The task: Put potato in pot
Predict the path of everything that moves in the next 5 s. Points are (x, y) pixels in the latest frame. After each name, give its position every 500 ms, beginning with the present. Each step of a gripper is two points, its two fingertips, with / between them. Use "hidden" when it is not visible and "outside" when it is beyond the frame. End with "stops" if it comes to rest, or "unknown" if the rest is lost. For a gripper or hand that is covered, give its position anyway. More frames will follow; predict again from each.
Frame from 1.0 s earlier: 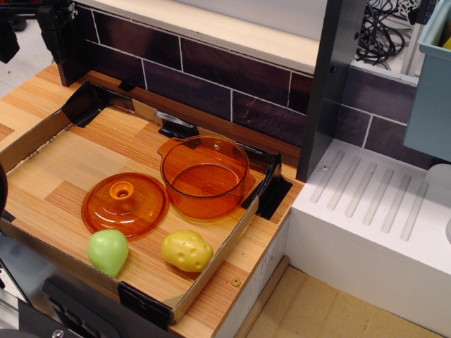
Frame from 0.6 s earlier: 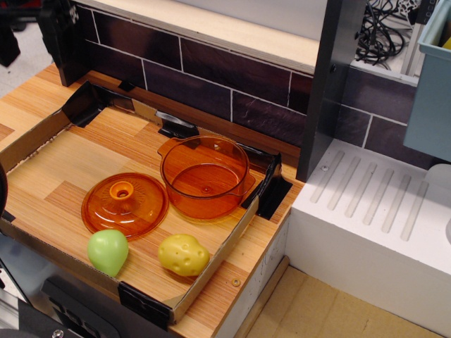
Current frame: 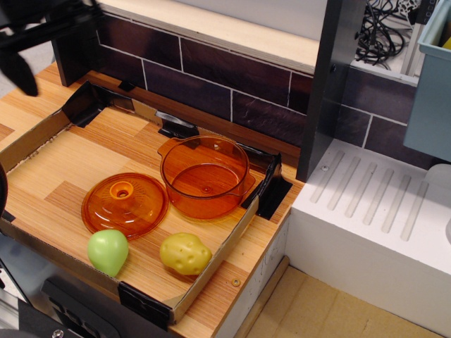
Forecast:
yellow toy potato: (185, 254) (187, 251) (186, 252) (185, 254) (186, 252) (190, 251) (188, 248) (207, 178) (200, 105) (218, 164) (214, 167)
black robot gripper: (33, 96)/(91, 64) (97, 145)/(152, 106) (132, 203)/(183, 163) (159, 239)/(205, 197) (178, 269)/(220, 227) (185, 281)/(220, 241) (180, 282)/(215, 247) (202, 213)/(233, 179) (199, 137)/(222, 104) (184, 149)/(207, 109) (177, 136)/(205, 96)

